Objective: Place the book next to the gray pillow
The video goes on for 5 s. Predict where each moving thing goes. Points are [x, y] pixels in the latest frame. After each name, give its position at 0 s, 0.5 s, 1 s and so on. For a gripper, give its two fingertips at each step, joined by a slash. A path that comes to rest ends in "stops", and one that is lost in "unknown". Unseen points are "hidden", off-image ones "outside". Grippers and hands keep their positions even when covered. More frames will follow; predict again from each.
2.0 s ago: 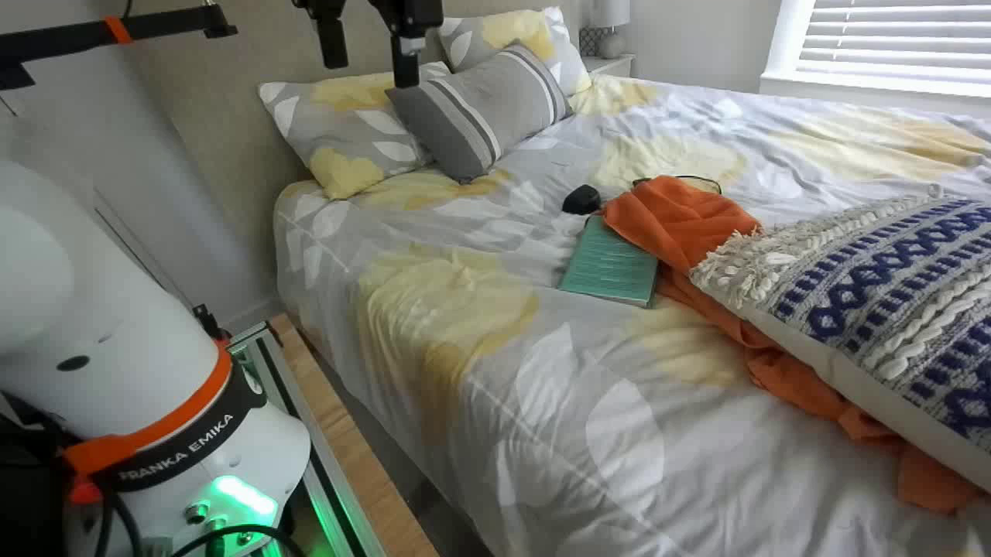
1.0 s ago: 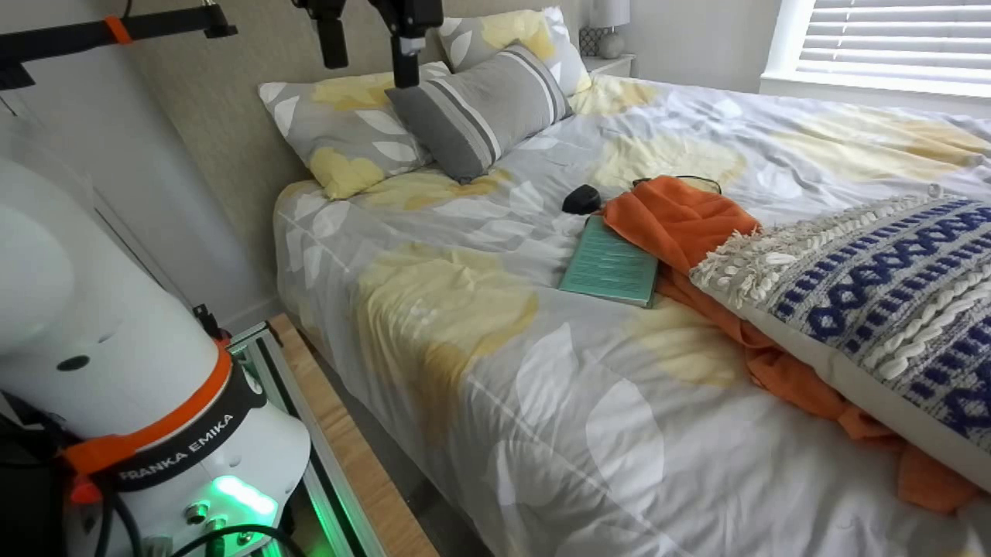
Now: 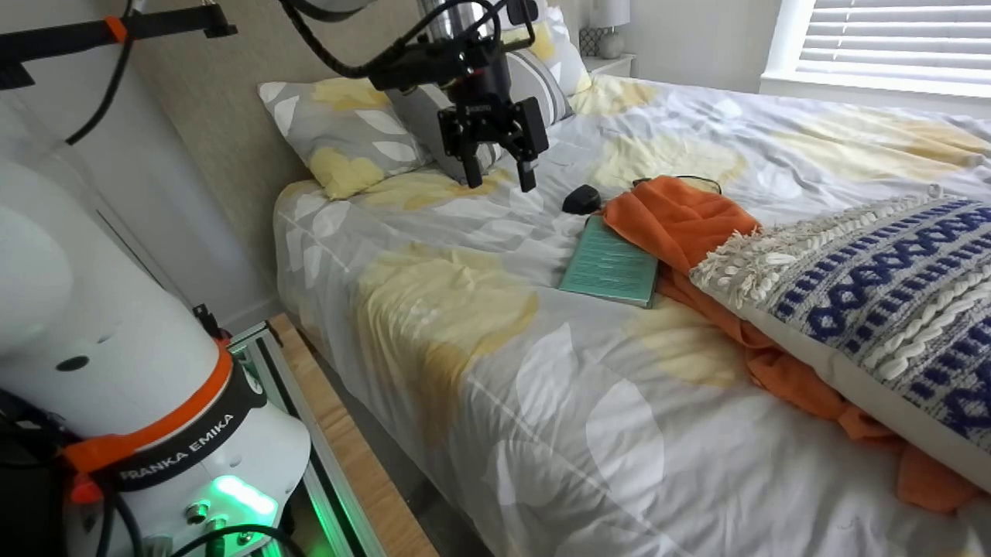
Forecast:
gripper: [528, 188]/[478, 186] [572, 199]/[529, 200] [582, 199]/[540, 200] [586, 196]/[544, 199] [584, 194]/[546, 206] [580, 219]/[548, 230] [584, 236]/[555, 248] [589, 249]/[561, 261] [598, 256]/[569, 271] [605, 256]/[577, 276] [602, 265]/[584, 279]

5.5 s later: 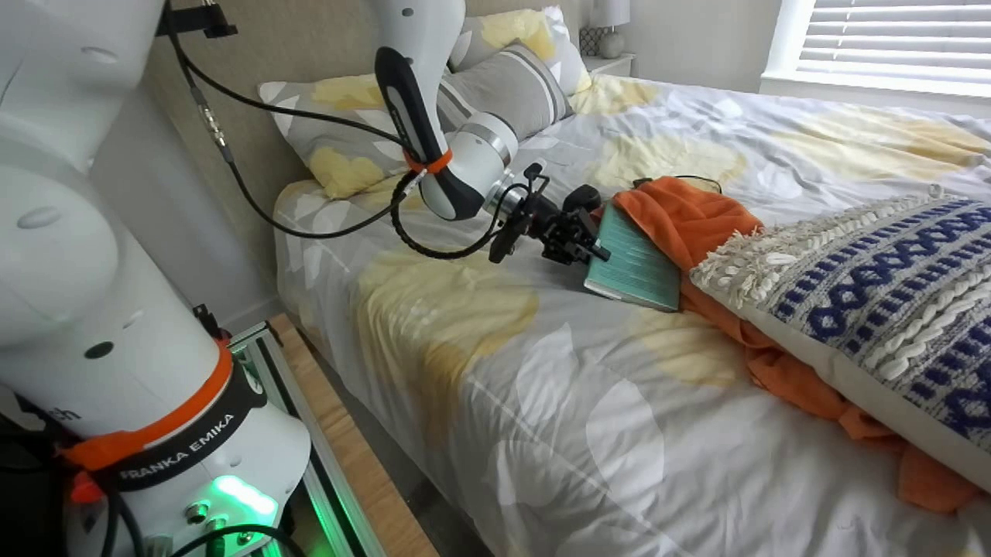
teal book: [638, 255] [646, 231] [650, 207] [624, 178] [598, 150] [590, 145] [585, 133] [576, 113] hidden hidden hidden
gripper: [607, 256]/[598, 264] [617, 230]/[610, 237] [629, 185]/[620, 192] [611, 138]/[599, 140] [586, 114]/[574, 113] [581, 116]/[568, 114] [590, 91]/[578, 87] [568, 93]/[558, 86] [526, 107]/[518, 98] [504, 128]/[498, 119] [507, 128]/[500, 118]

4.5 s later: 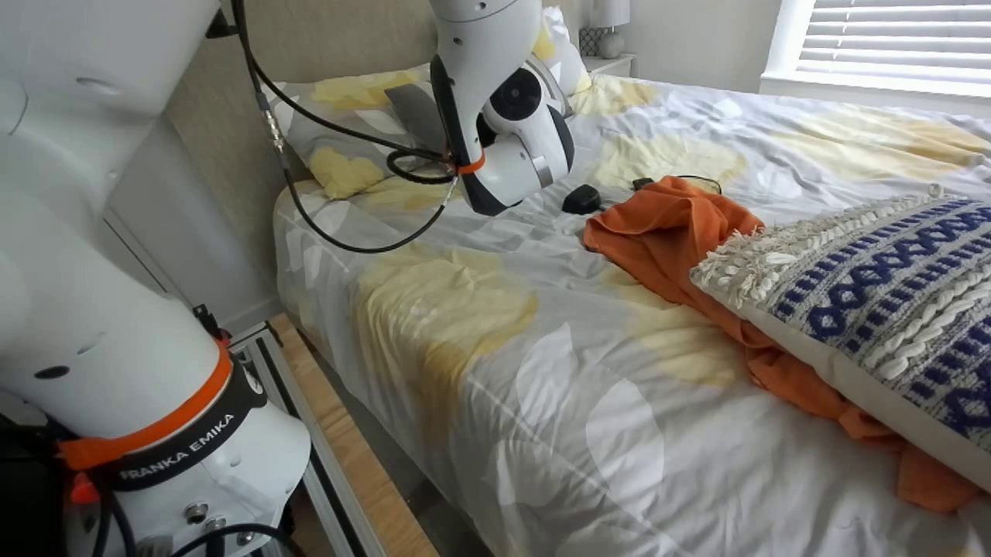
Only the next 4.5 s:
gripper: [504, 129]/[498, 119] [507, 129]/[500, 119] [490, 145]/[485, 135] [477, 166]/[474, 156] [475, 188]/[472, 173] [472, 211]/[464, 177] [496, 219]/[477, 186] [537, 191]/[504, 166] [567, 147]/[525, 140] [587, 119]/[542, 126]

